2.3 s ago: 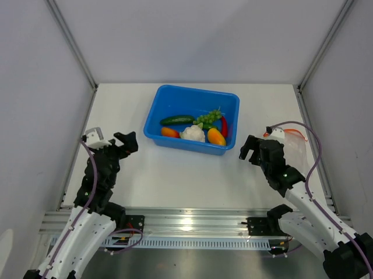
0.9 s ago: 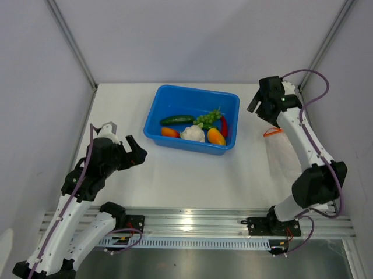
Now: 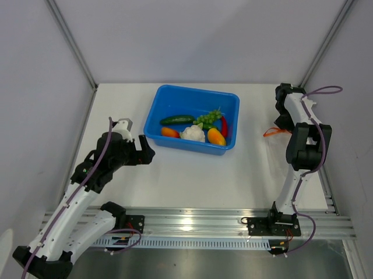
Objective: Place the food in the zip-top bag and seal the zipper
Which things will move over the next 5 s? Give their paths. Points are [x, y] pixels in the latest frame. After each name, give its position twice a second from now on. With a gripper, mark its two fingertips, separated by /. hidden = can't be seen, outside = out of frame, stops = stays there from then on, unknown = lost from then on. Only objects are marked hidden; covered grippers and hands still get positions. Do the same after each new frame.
clear zip-top bag with orange zipper: [288, 156] [286, 157] [271, 141] [256, 139] [250, 142] [258, 148] [261, 151] [261, 151] [261, 151] [262, 152] [261, 154]
white cauliflower: [193, 134] [193, 134] [193, 134] [193, 134] [193, 134] [193, 134] [193, 134] [195, 134] [196, 133] [193, 123] [208, 129]
robot's left gripper: [134, 152]/[154, 152] [138, 151]/[157, 153] [150, 140]/[168, 142] [156, 131]/[175, 131] [167, 122]/[187, 123] [178, 123]/[196, 124] [182, 128]/[200, 129] [185, 136]/[201, 137] [193, 137]/[194, 137] [189, 124]/[189, 124] [200, 127]/[201, 127]
robot's right gripper: [286, 132]/[300, 141] [286, 142]/[286, 142] [270, 126]/[270, 126] [247, 129]/[247, 129] [247, 133]/[247, 133] [252, 139]/[252, 139] [253, 141]/[253, 141] [253, 142]/[253, 142] [253, 142]/[253, 142] [253, 142]/[253, 142] [251, 145]/[251, 145]

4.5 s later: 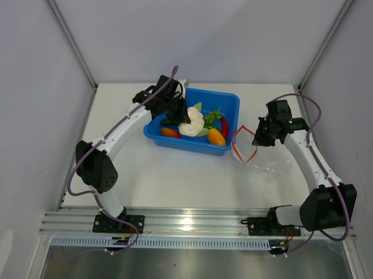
clear zip-top bag with orange zipper: [262, 152] [261, 155] [255, 158] [246, 155] [243, 153] [241, 153] [245, 155] [245, 156] [245, 154] stops
white cauliflower: [192, 121] [209, 130] [226, 136] [228, 145] [221, 152] [221, 153] [233, 159] [234, 163] [233, 161] [236, 159] [235, 158]
robot's left gripper: [188, 122]/[189, 122] [204, 130]/[204, 130] [220, 136]/[221, 136] [223, 144]/[224, 144] [216, 152]/[217, 152] [217, 149]/[218, 149] [204, 141]/[224, 147] [200, 142]/[212, 147] [206, 158]/[211, 161] [213, 158]/[219, 161] [215, 163]/[217, 164]
robot's right gripper: [253, 143]/[253, 143] [251, 145]/[251, 145] [248, 146]/[248, 146] [244, 142]/[244, 142] [240, 141]/[240, 141] [235, 143]/[235, 143] [232, 144]/[232, 144] [238, 139]/[238, 139] stops

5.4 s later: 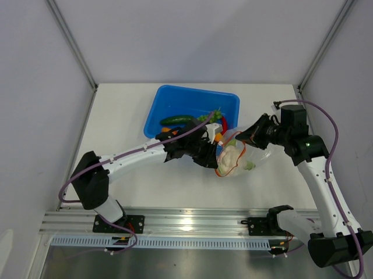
clear zip-top bag with orange zipper: [244, 152] [246, 149] [246, 149] [246, 149] [244, 148] [238, 152] [233, 163] [240, 163] [251, 163] [254, 162] [255, 162]
white cauliflower: [234, 158] [238, 155] [238, 155] [238, 155] [237, 154] [233, 160] [230, 175] [242, 173] [250, 172] [253, 172] [254, 173]
robot's left gripper: [215, 166]/[217, 167] [216, 169]/[217, 170] [218, 169]/[221, 171] [220, 167]/[221, 167] [223, 164]/[223, 164] [220, 154]/[220, 154] [226, 152]/[226, 152] [218, 141]/[228, 146] [205, 115]/[220, 121] [206, 125]/[221, 125] [205, 136]/[220, 132]
robot's right gripper: [237, 136]/[237, 136] [238, 134]/[238, 134] [238, 134]/[238, 134] [238, 134]/[238, 134] [237, 133]/[237, 133] [243, 141]/[243, 141] [250, 147]/[250, 147] [258, 147]/[258, 147] [265, 151]/[265, 151] [270, 152]/[270, 152] [270, 154]/[270, 154]

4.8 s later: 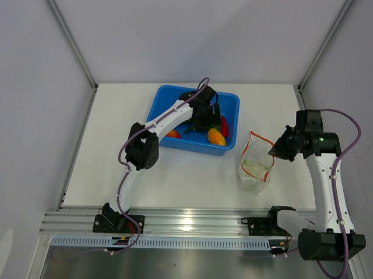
clear zip-top bag with orange zipper: [255, 162] [255, 163] [255, 163] [255, 162] [254, 163] [252, 166] [249, 168] [249, 169] [248, 168] stops
yellow-orange mango: [216, 138] [214, 139] [214, 139] [210, 136] [213, 130] [229, 134] [245, 138] [245, 153] [239, 163] [236, 168] [235, 169]
robot's left gripper: [205, 133]/[221, 129] [206, 142]/[220, 137] [208, 142]/[219, 138] [204, 138]/[215, 135] [201, 121]/[213, 118] [219, 120]/[231, 121] [244, 126]/[255, 131] [246, 144]/[256, 151] [237, 152]/[249, 161] [226, 128]/[243, 138] [206, 103]/[224, 105]
robot's right gripper: [270, 153]/[270, 153] [270, 155]/[270, 155] [270, 155]/[270, 155] [270, 153]/[270, 153] [269, 156]/[269, 156] [260, 157]/[260, 157] [255, 157]/[255, 157] [253, 157]/[253, 157] [252, 154]/[252, 154] [253, 156]/[253, 156] [254, 159]/[254, 159]

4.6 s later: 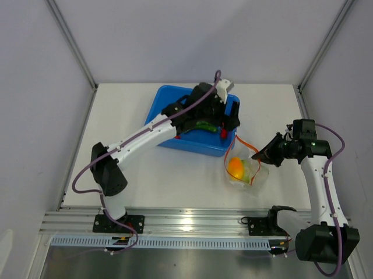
robot's left gripper: [221, 115]/[239, 124] [201, 106]/[219, 107] [171, 108]/[186, 100] [171, 122]/[181, 106] [175, 130]/[178, 114] [176, 126]/[177, 116] [177, 120]/[177, 120] [181, 122]/[181, 122] [201, 118]/[201, 118] [219, 125]/[219, 125] [202, 117]/[204, 117]
robot's right gripper: [253, 157]/[253, 157] [254, 159]/[254, 159] [253, 162]/[253, 162] [252, 164]/[252, 164] [252, 166]/[252, 166] [252, 167]/[252, 167] [254, 165]/[254, 165] [258, 166]/[258, 166] [261, 167]/[261, 167] [261, 162]/[261, 162] [259, 162]/[259, 162]

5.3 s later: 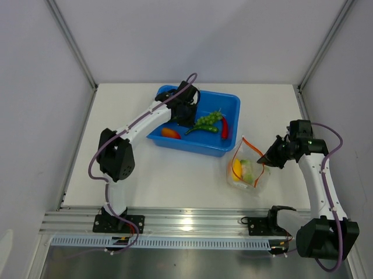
clear zip-top bag with orange zipper: [248, 166] [247, 168] [247, 169] [250, 165] [251, 161] [252, 157] [252, 157] [253, 156] [253, 156] [252, 157] [251, 159]
white cauliflower: [248, 173] [249, 174] [250, 174] [255, 172] [257, 169] [259, 165] stops
yellow-orange mango: [235, 170] [235, 172] [236, 173] [239, 169] [240, 164] [241, 160] stops
red-orange mango: [171, 134] [169, 140] [168, 144] [168, 145] [168, 145] [167, 145] [170, 144] [172, 143] [176, 138] [207, 128] [234, 124]
blue plastic bin: [193, 121] [191, 126] [190, 129] stops
green grape bunch: [209, 119] [207, 123] [205, 126] stops
green chili pepper: [202, 128] [201, 132] [200, 135] stops
robot's left gripper: [192, 128]/[192, 128] [180, 149]/[180, 149] [189, 151]/[189, 151] [193, 154]/[193, 154] [171, 133]/[182, 133] [157, 146]/[174, 143] [164, 149]/[177, 145] [166, 148]/[176, 145] [171, 137]/[182, 136] [205, 124]/[216, 125] [236, 121]/[245, 123]
robot's right gripper: [258, 161]/[258, 161] [256, 162]/[256, 162] [254, 165]/[254, 165] [256, 157]/[256, 157] [263, 148]/[263, 148] [257, 148]/[257, 148] [259, 145]/[259, 145] [260, 143]/[260, 143] [258, 146]/[258, 146] [255, 147]/[255, 147] [248, 147]/[248, 147]

